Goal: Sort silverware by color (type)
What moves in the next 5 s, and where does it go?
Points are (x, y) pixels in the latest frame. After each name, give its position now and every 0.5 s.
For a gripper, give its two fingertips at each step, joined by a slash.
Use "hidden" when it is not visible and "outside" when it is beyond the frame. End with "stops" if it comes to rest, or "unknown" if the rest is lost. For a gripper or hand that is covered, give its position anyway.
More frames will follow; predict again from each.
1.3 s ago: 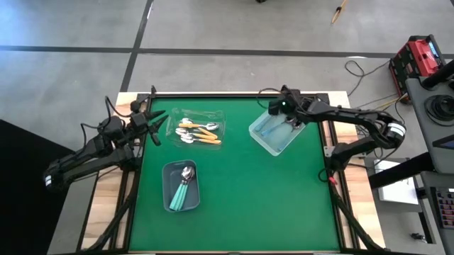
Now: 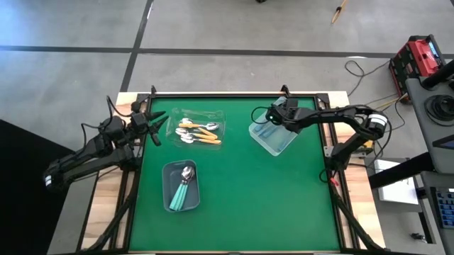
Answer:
robot's left gripper: (167, 112)/(169, 116) (170, 119)/(171, 122) (170, 125)/(171, 129) (171, 126)/(172, 129) (175, 128)/(176, 131) stops
robot's right gripper: (284, 112)/(286, 112) (272, 111)/(277, 110) (247, 128)/(249, 125) (260, 127)/(261, 124) (273, 127)/(273, 124) (281, 130)/(281, 128) (284, 138)/(285, 136) stops

